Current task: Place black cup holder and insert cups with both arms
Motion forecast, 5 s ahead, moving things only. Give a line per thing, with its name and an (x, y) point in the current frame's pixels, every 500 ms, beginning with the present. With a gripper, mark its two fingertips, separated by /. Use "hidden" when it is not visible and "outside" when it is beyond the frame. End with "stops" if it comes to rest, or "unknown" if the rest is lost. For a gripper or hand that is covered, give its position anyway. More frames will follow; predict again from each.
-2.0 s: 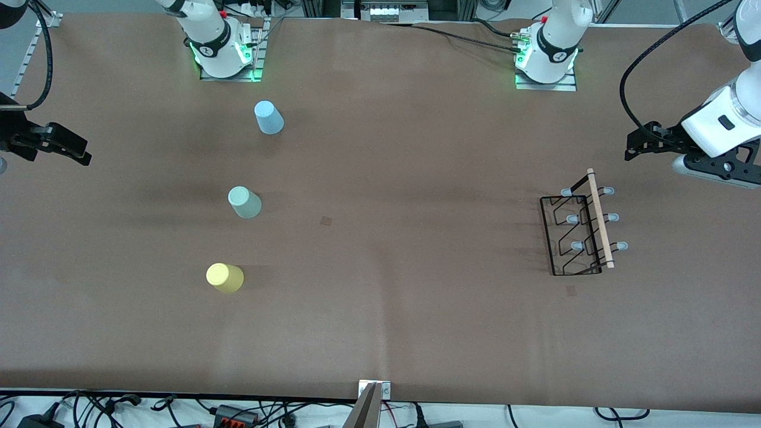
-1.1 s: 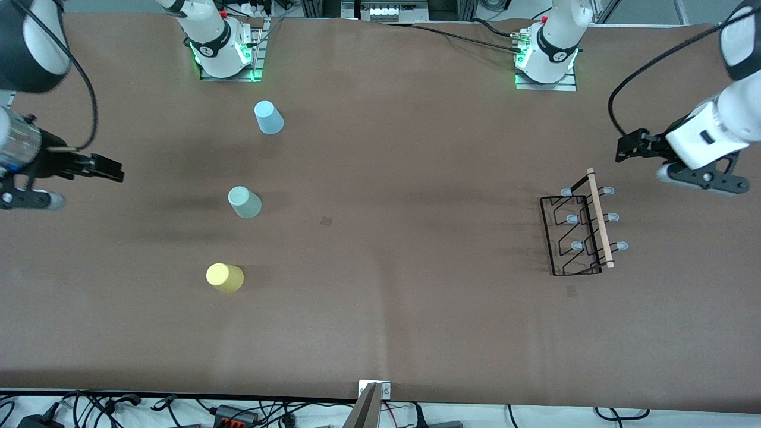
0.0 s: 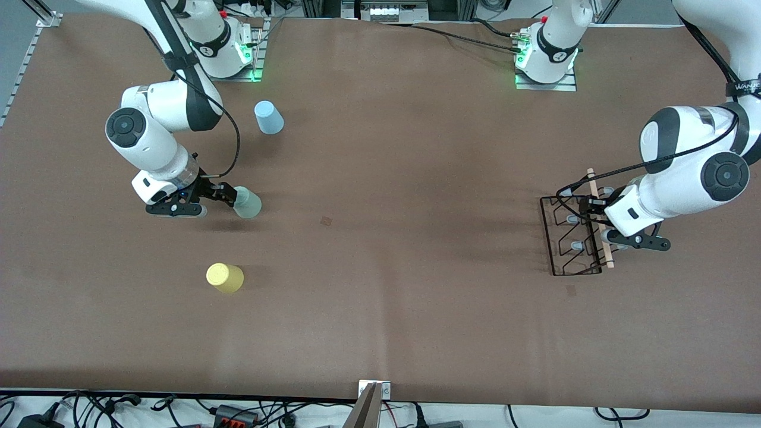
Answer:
black wire cup holder with wooden handle: (580, 227) (580, 227) (577, 226) (574, 225) (496, 220) (414, 218) (381, 213) stops
pale green cup: (245, 202) (245, 202) (245, 202) (245, 203) (244, 203) (236, 201) (215, 185) (215, 185) (247, 182) (291, 177) (335, 172)
robot's left gripper: (583, 212)/(608, 216) (584, 214)/(605, 217) (590, 215)/(593, 215) (595, 220)/(599, 221) (503, 212)/(507, 212) (410, 201)/(414, 201) (374, 199)/(378, 200) (359, 196)/(386, 198) (430, 190)/(471, 187) (526, 218)/(565, 212) (595, 215)/(636, 215)
robot's right gripper: (198, 203)/(231, 204) (219, 204)/(250, 207) (221, 201)/(251, 204) (226, 195)/(256, 198) (231, 197)/(253, 199) (219, 192)/(242, 193) (195, 174)/(221, 175) (197, 175)/(222, 176) (230, 159)/(254, 164) (317, 134)/(339, 145) (332, 157)/(352, 168)

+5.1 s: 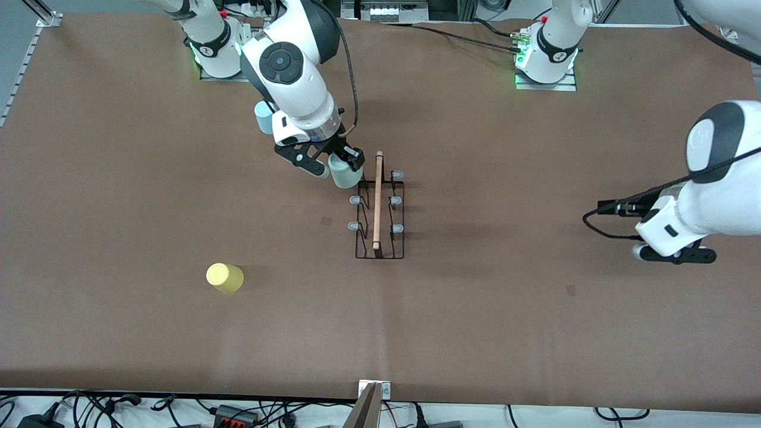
pale green cup: (345, 171) (351, 172) (356, 183) stops
yellow cup: (225, 278) (225, 278) (225, 278) (225, 278) (225, 278) (225, 278) (225, 278) (224, 281) (222, 284) (263, 255) (338, 214)
robot's left gripper: (602, 208)/(643, 209) (632, 173)/(679, 179) (644, 151)/(694, 156) (656, 153)/(707, 157) (648, 143)/(698, 148) (658, 128)/(708, 132) (666, 130)/(717, 134) (660, 148)/(712, 153) (658, 148)/(708, 153) (645, 148)/(693, 154) (652, 147)/(701, 153)
robot's right gripper: (335, 158)/(355, 168) (342, 154)/(362, 165) (332, 160)/(361, 176) (209, 196)/(244, 202) (169, 247)/(204, 244) (194, 267)/(228, 263) (201, 274)/(234, 271) (205, 280)/(237, 276) (208, 286)/(231, 281) (231, 249)/(258, 246) (325, 206)/(349, 210)

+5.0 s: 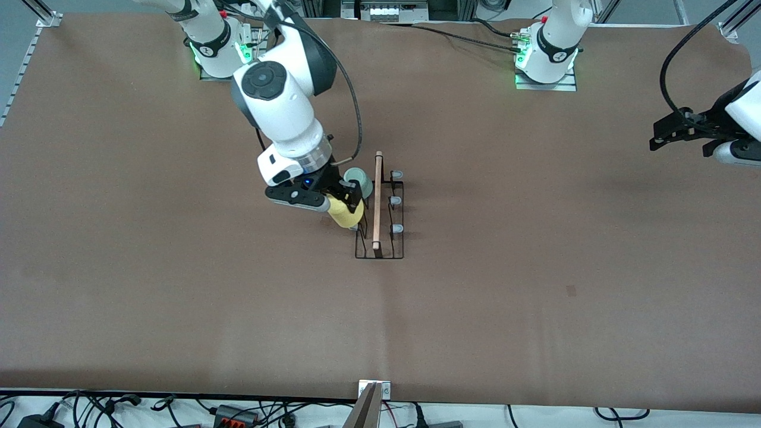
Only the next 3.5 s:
yellow cup: (345, 210) (352, 220) (356, 228) stops
robot's right gripper: (328, 206)/(352, 211) (335, 217)/(359, 222) (317, 226)/(349, 234) (133, 214)/(173, 223) (14, 142)/(61, 153) (32, 157)/(78, 165) (35, 151)/(82, 155) (34, 147)/(82, 152)

